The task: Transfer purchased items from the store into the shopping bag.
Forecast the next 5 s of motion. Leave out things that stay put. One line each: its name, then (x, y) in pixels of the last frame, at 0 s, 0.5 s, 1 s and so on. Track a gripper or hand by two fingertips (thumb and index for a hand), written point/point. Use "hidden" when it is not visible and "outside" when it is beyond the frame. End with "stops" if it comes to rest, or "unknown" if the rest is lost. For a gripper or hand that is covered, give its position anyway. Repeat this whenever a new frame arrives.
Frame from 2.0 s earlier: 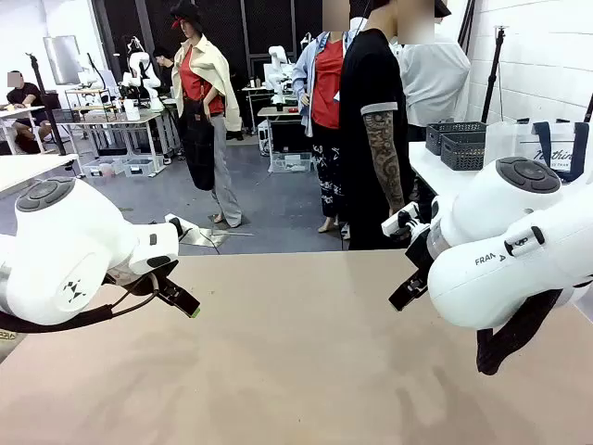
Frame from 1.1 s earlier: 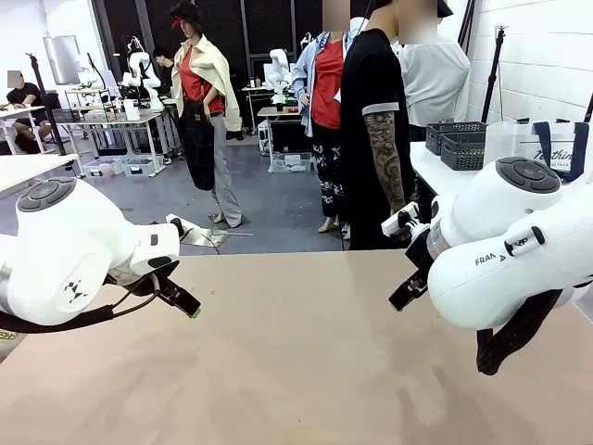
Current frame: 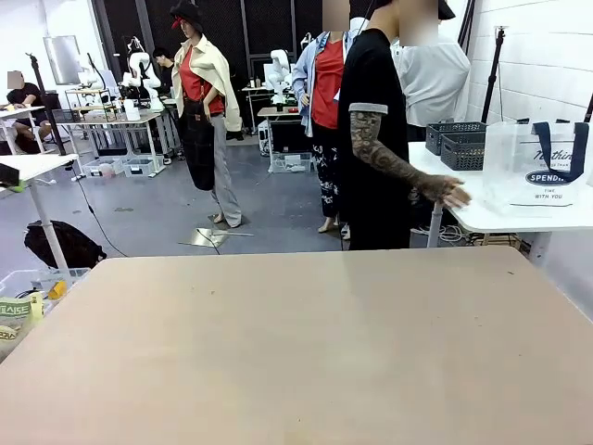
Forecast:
white shopping bag with navy handles: (540, 169) (540, 169) (531, 168) (507, 164) (459, 156) (394, 145) (331, 174) (292, 261) (292, 282) stops
hand on the left: (461, 182)/(471, 197) (486, 172)/(499, 183) (478, 167)/(486, 174) (453, 155)/(457, 163) (406, 146)/(409, 155) (345, 138)/(347, 149) (292, 158)/(291, 175) (288, 176)/(280, 189) (281, 193)/(273, 205) (264, 223)/(257, 232) (246, 244)/(240, 254)
hand on the right: outside outside outside outside outside (400, 224)/(408, 231) (377, 233)/(385, 236) (387, 248)/(393, 254) (384, 248)/(391, 256) (362, 248)/(369, 256) (354, 247)/(361, 255)
robot's left gripper: (23, 187)/outside (1, 188)/outside (6, 188)/outside (5, 188)/outside (5, 188)/outside (5, 188)/outside (5, 188)/outside (5, 188)/outside (5, 188)/outside (5, 188)/outside (15, 178)/outside

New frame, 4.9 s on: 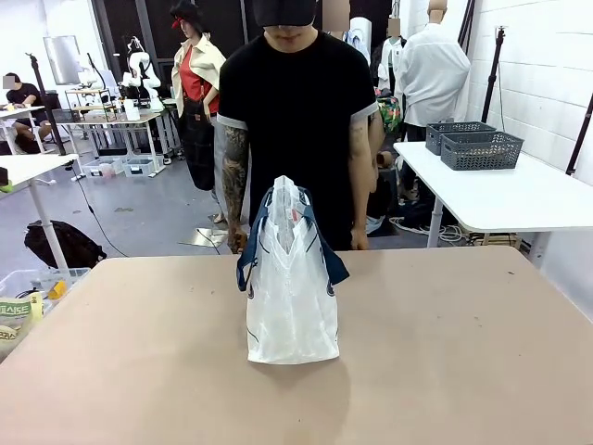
white shopping bag with navy handles: (292, 280) (292, 280) (292, 280) (292, 280) (292, 280) (292, 280) (292, 280) (292, 280) (292, 280) (292, 277) (286, 269)
dark gray plastic basket: (481, 150) (481, 150) (481, 150) (481, 150) (481, 150) (481, 150) (481, 150) (481, 147) (472, 145) (443, 152) (427, 183)
hand on the left: (246, 243)/(240, 253) (246, 248)/(239, 258) (263, 229)/(258, 239) (341, 239)/(336, 249) outside (489, 139)/(490, 154) (488, 144)/(497, 156) (485, 138)/(495, 151) (468, 135)/(479, 148) (421, 143)/(431, 156) (391, 166)/(393, 187)
hand on the right: (353, 248)/(360, 255) (357, 246)/(363, 254) (365, 231)/(370, 237) outside outside outside outside outside (457, 124)/(469, 126) (445, 128)/(458, 129) (438, 155)/(454, 159)
robot's left gripper: (7, 186)/outside (95, 126)/(49, 119) (203, 137)/(166, 132) (216, 146)/(179, 144) (249, 152)/(212, 162) (276, 174)/(240, 184) (283, 189)/(247, 197) (286, 194)/(251, 202) (281, 200)/(259, 205) (273, 203)/(267, 205) (258, 203)/(258, 203)
robot's right gripper: outside outside (499, 112)/(451, 128) (485, 120)/(439, 137) (405, 156)/(361, 166) (343, 181)/(302, 186) (327, 200)/(287, 202) (326, 214)/(285, 213) (319, 222)/(289, 222) (311, 224)/(302, 224) (315, 221)/(315, 221)

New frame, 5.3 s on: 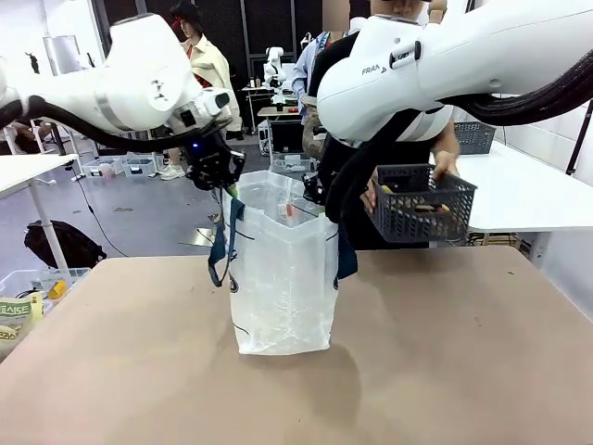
white shopping bag with navy handles: (281, 264) (268, 259) (268, 260) stops
dark gray plastic basket: (422, 204) (450, 265) (451, 272) (451, 280) (451, 286) stops
brown notebook: (411, 207) (431, 262) (431, 270) (432, 277) (432, 283) (432, 283) (434, 271) (411, 201) (278, 129) (248, 206) (259, 283)
yellow tape measure: (386, 195) (407, 242) (405, 248) (404, 255) (403, 260) stops
black hand tool: hidden (461, 265) (461, 273) (461, 280) (461, 286) stops
yellow box cutter: (448, 211) (481, 275) (482, 284) (484, 293) (485, 299) stops
red and white tool: hidden (464, 286) (465, 296) (465, 306) (465, 313) stops
hand on the left: (377, 180)/(374, 207) (397, 232)/(394, 266) outside outside outside outside (425, 254)/(405, 261) (384, 176)/(374, 191) (262, 105)/(256, 125) (255, 165)/(241, 176) (269, 207)/(257, 218)
hand on the right: (435, 176)/(454, 181) (467, 226)/(493, 238) (456, 225)/(478, 234) (445, 223)/(463, 229) (435, 220)/(448, 225) (426, 214)/(435, 223) (417, 208)/(423, 220) (412, 204)/(416, 215) (414, 204)/(411, 216) (423, 202)/(416, 214) (435, 195)/(426, 205)
robot's left gripper: (238, 199)/(238, 199) (200, 197)/(200, 198) (208, 206)/(208, 207) stops

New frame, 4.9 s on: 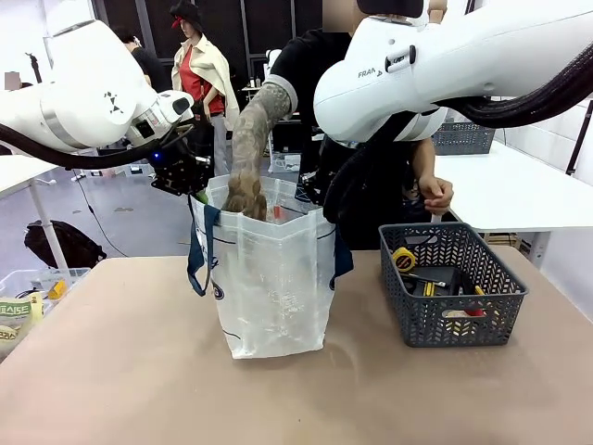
yellow tape measure: (403, 260) (403, 260) (403, 260) (416, 244) (441, 177) (445, 184) hidden hidden hidden (441, 185) hidden
black screwdriver: (415, 293) (415, 293) (415, 293) (415, 293) (415, 293) (414, 285) (441, 225) (461, 194) (461, 188) (441, 186) (410, 186)
black and white marker: (424, 279) (424, 279) (424, 279) (424, 279) (424, 279) (424, 278) (424, 277) (426, 271) (428, 260) (419, 228) (404, 190)
hand on the left: (260, 228)/(248, 238) (301, 121)/(293, 138) (427, 244)/(419, 258) (422, 243)/(436, 237) (436, 195)/(445, 189) (424, 276)/(413, 280) (430, 211)/(421, 217) (437, 204)/(430, 213) (440, 239)/(431, 246) (431, 235)/(422, 244) (392, 195)/(386, 212)
hand on the right: (435, 195)/(426, 204) (436, 197)/(427, 207) (440, 195)/(431, 203) (444, 191)/(435, 198) (435, 183)/(428, 194) (450, 172)/(448, 194) (450, 180)/(448, 201) (449, 184)/(444, 202) (450, 180)/(447, 199) (433, 177)/(443, 194) (391, 179)/(405, 196)

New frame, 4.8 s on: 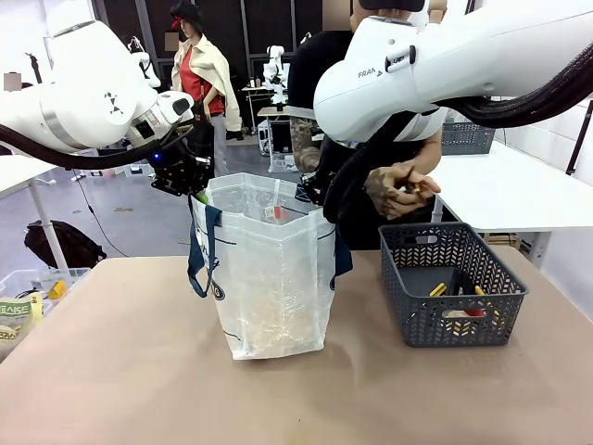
black screwdriver: (410, 186) hidden (289, 115) hidden hidden hidden hidden hidden hidden hidden hidden
black hand tool: (461, 286) (461, 286) (461, 286) (461, 286) (461, 286) (461, 286) (461, 286) (461, 286) (453, 286) (399, 194) (277, 177)
hand on the left: (414, 197)/(407, 211) (358, 192)/(354, 212) (298, 113)/(307, 134) (287, 169)/(284, 184) (276, 224)/(262, 233) (360, 259)/(347, 266) (443, 293)/(431, 299) (442, 279)/(420, 295) (457, 281)/(431, 292) (406, 191)/(391, 205) (296, 172)/(271, 180)
hand on the right: (407, 176)/(435, 190) (368, 183)/(359, 204) outside outside (399, 179)/(389, 202) (415, 184)/(406, 203) (431, 188)/(423, 203) (437, 191)/(429, 205) (441, 191)/(433, 205) (438, 192)/(429, 205) (425, 190)/(417, 205)

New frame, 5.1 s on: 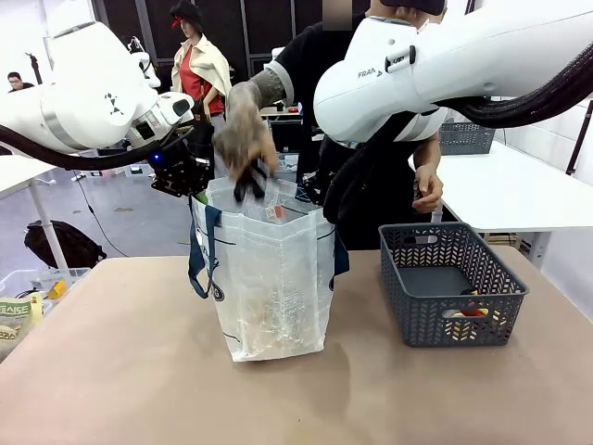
yellow box cutter: (481, 304) (481, 304) (481, 304) (478, 301) (467, 290) (474, 297) (465, 306) (463, 305) (480, 295) (475, 294) (410, 193)
red and white tool: (465, 313) (465, 313) (465, 313) (465, 313) (465, 313) (463, 313) (450, 313) hidden hidden (465, 311) (411, 202)
hand on the left: (272, 172)/(244, 179) (333, 192)/(314, 201) (394, 212)/(384, 222) (461, 265)/(452, 275) (459, 279)/(450, 295) (468, 299)/(458, 312) (459, 299)/(448, 312) (452, 296)/(440, 311) (482, 293)/(469, 313) (470, 292)/(461, 311) (410, 188)/(405, 212)
hand on the right: (423, 190)/(414, 205) (425, 190)/(418, 205) (428, 190)/(421, 206) (435, 189)/(427, 205) (443, 192)/(436, 207) (445, 195)/(436, 209) (445, 197)/(436, 212) (447, 198)/(436, 212) (451, 198)/(443, 211) (450, 202)/(442, 215) (442, 206)/(433, 219)

